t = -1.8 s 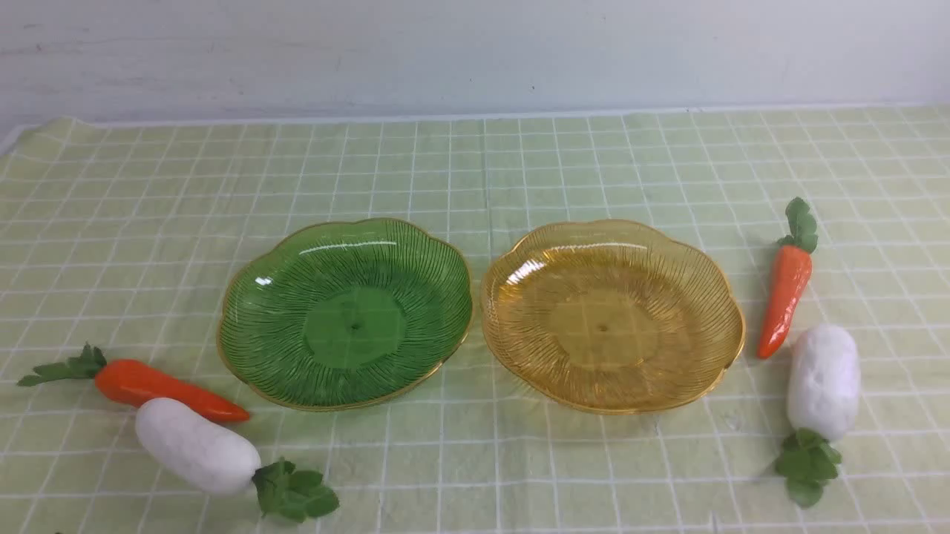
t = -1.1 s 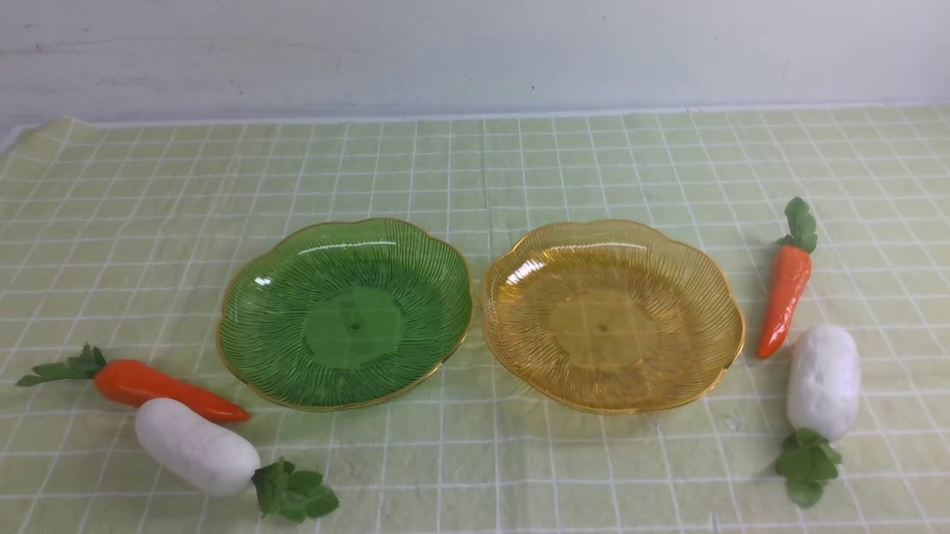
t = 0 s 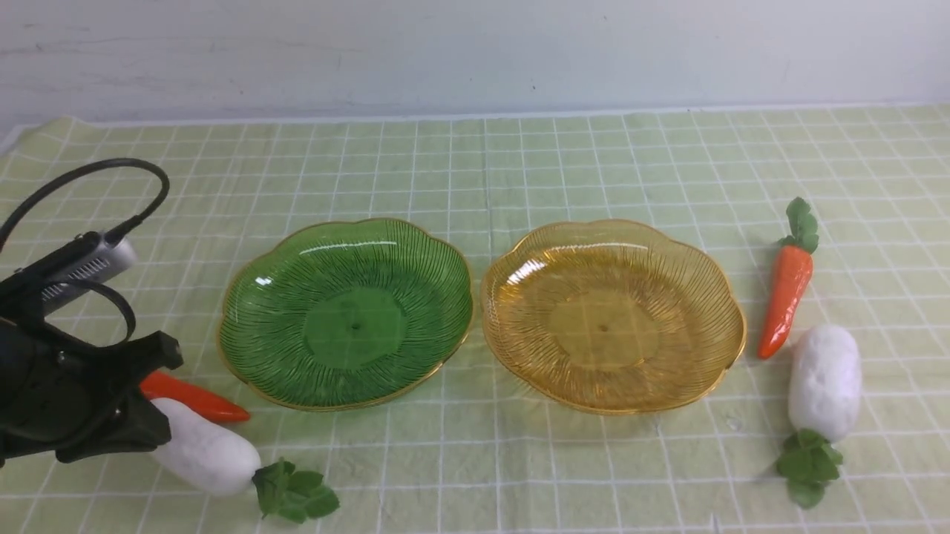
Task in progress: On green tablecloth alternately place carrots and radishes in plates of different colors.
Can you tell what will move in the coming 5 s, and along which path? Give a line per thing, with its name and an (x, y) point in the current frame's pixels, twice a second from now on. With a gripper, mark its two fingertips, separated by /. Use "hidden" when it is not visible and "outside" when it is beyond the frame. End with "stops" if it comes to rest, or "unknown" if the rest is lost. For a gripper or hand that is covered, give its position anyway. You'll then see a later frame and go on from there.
white radish with green leaves: (226, 458) (226, 458) (203, 482) (217, 447) (256, 373) (294, 300) (316, 307) (325, 304) stops
white radish with green leaves: (819, 409) (819, 409) (819, 409) (812, 386) (800, 347) (788, 309) (466, 251) (415, 277) (395, 297) stops
orange carrot with green leaves: (144, 386) (144, 386) (147, 382) (148, 381) (148, 381) (148, 381) (148, 381) (148, 381) (148, 381) (99, 278) (180, 254)
robot's left gripper: (160, 435)/(165, 432) (141, 457)/(204, 418) (161, 466)/(207, 437) (223, 306)/(273, 300) (314, 245)/(357, 246) (249, 229)/(294, 230) (82, 344)/(82, 344) (93, 399)/(137, 362) (118, 397)/(163, 345) (59, 341)/(100, 315) (351, 170)/(394, 161)
robot's right gripper: outside outside (945, 392)/(945, 392) (896, 347)/(917, 351) (808, 370)/(880, 385) (771, 295)/(825, 307) (431, 239)/(476, 236) (378, 265)/(422, 261) (374, 262)/(429, 254) (524, 140)/(560, 132) (797, 158)/(797, 159)

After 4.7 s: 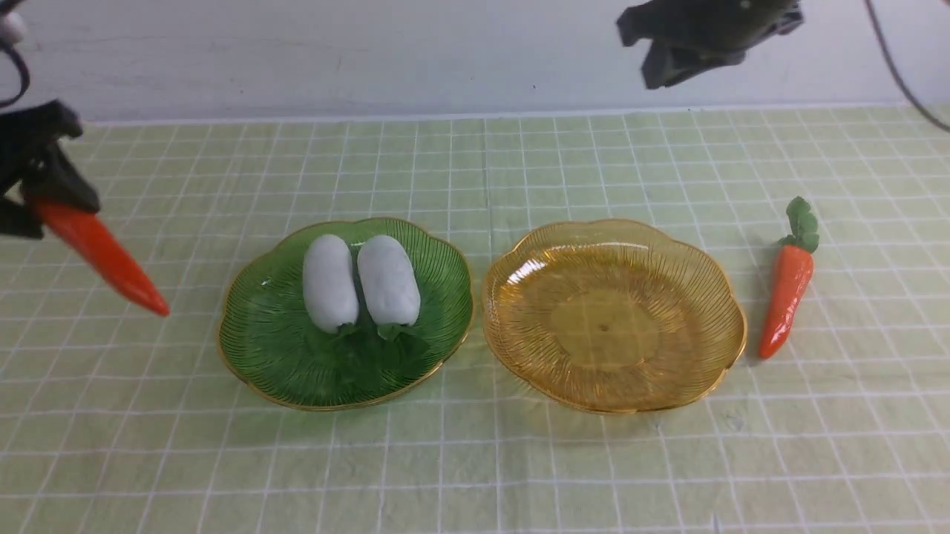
orange carrot with green leaves: (79, 237) (247, 265) (416, 292) (551, 314) stops
orange carrot with green leaves: (790, 277) (790, 254) (790, 231) (777, 219) (716, 256) (654, 293) (617, 314) stops
robot's left gripper: (49, 223)/(94, 202) (478, 229)/(518, 226) (532, 281)/(570, 281) (500, 207)/(534, 207) (425, 145)/(425, 145) (238, 307)/(238, 307) (204, 320)/(204, 320) (202, 331)/(202, 331) (79, 411)/(79, 411) (53, 408)/(53, 408) outside
robot's right gripper: (655, 79)/(665, 78) (800, 234)/(808, 235) (755, 296)/(809, 304) (756, 180)/(780, 185) (648, 257)/(685, 259) (708, 167)/(742, 164) outside outside outside outside outside

